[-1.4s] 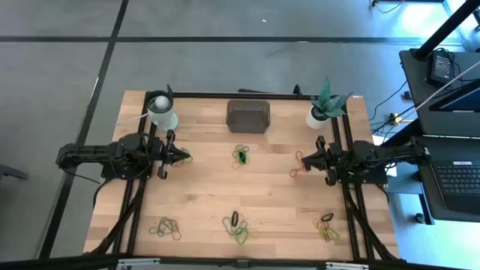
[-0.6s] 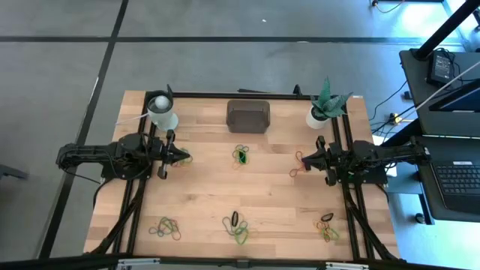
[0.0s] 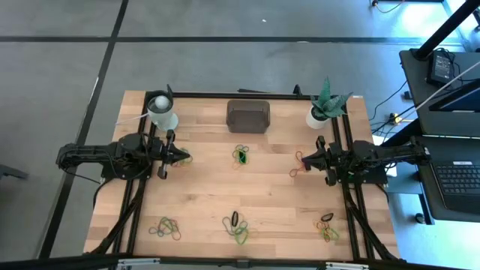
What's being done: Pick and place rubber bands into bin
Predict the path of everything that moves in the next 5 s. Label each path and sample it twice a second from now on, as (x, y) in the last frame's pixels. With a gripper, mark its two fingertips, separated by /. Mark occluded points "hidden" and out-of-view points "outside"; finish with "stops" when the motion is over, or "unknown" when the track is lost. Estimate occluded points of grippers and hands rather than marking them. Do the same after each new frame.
robot's right gripper: (302, 161)/(302, 161) (302, 161)/(302, 161) (302, 160)/(302, 160) (302, 160)/(302, 159) (319, 129)/(319, 129) (312, 127)/(312, 127) (312, 144)/(315, 142) (307, 162)/(314, 159) (305, 168)/(312, 166) (306, 170)/(311, 168) (307, 168)/(308, 168)

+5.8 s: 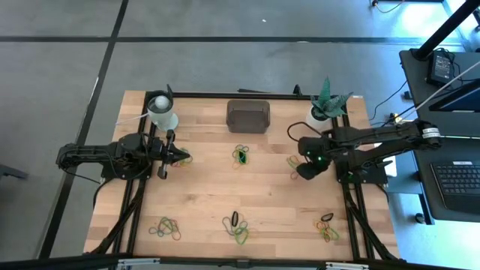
robot's left gripper: (190, 156)/(190, 157) (190, 156)/(190, 157) (190, 156)/(190, 157) (190, 156)/(190, 157) (190, 156)/(190, 157) (190, 156)/(190, 157) (190, 156)/(190, 157) (190, 156)/(190, 157) (191, 151)/(191, 151) (207, 155)/(207, 156) (232, 180)/(232, 180)
robot's right gripper: (310, 175)/(310, 175) (301, 160)/(301, 160) (270, 121)/(270, 121) (249, 115)/(249, 115) (249, 123)/(250, 122) (249, 124)/(252, 121) (249, 125)/(254, 121) (251, 107)/(257, 103) (272, 123)/(272, 123) (298, 149)/(298, 149) (303, 152)/(303, 151)

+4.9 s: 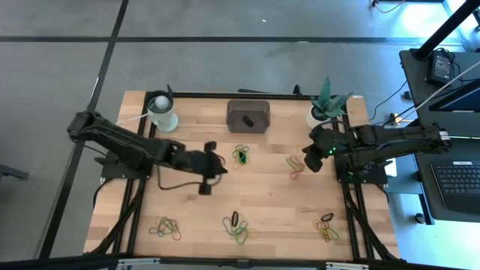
robot's left gripper: (229, 174)/(229, 174) (230, 206)/(230, 206) (224, 218)/(224, 221) (226, 217)/(227, 223) (224, 218)/(225, 219) (224, 220)/(224, 220) (224, 216)/(224, 219) (223, 216)/(224, 222) (222, 222)/(222, 222) (223, 224)/(223, 224) (234, 209)/(234, 209)

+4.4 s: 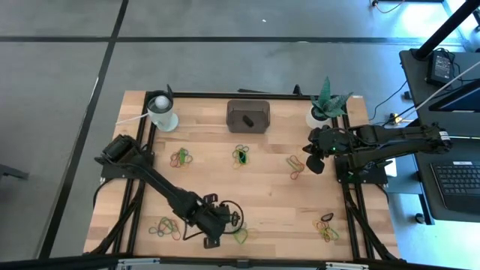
dark green rubber band: hidden hidden hidden (253, 173) hidden hidden hidden hidden hidden hidden (248, 123)
robot's left gripper: (223, 224)/(223, 224) (231, 210)/(231, 211) (243, 197)/(243, 197) (252, 157)/(252, 157) (252, 108)/(252, 108) (247, 99)/(247, 99) (245, 116)/(245, 116) (246, 114)/(246, 117) (247, 104)/(248, 107) (244, 113)/(244, 113) (230, 152)/(230, 152)
robot's right gripper: (303, 151)/(303, 150) (303, 151)/(303, 150) (303, 150)/(303, 150) (301, 150)/(301, 150) (301, 146)/(301, 146) (300, 138)/(300, 138) (294, 135)/(294, 135) (290, 137)/(291, 137) stops

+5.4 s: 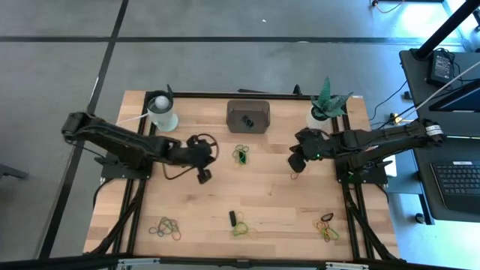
robot's left gripper: (214, 159)/(214, 159) (200, 154)/(200, 154) (198, 157)/(198, 157) (198, 155)/(198, 155) (198, 154)/(198, 154) stops
robot's right gripper: (290, 151)/(290, 151) (299, 175)/(299, 175) (322, 215)/(322, 215) (322, 230)/(324, 230) (321, 231)/(326, 230) (322, 235)/(326, 234) (320, 233)/(325, 232) (322, 232)/(324, 232) (326, 234)/(326, 234) (322, 230)/(324, 229) (320, 231)/(321, 231)

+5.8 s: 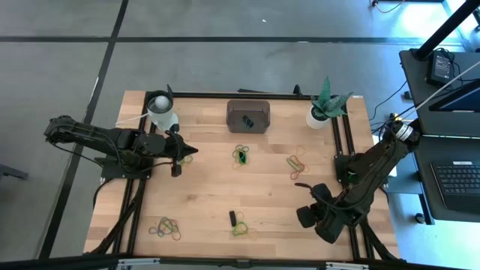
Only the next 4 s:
robot's right gripper: (311, 212)/(312, 212) (315, 210)/(315, 210) (314, 206)/(315, 206) (320, 199)/(320, 199) (316, 206)/(316, 206) (301, 216)/(301, 216) (299, 217)/(299, 216) (297, 218)/(301, 216) (302, 218)/(308, 217)

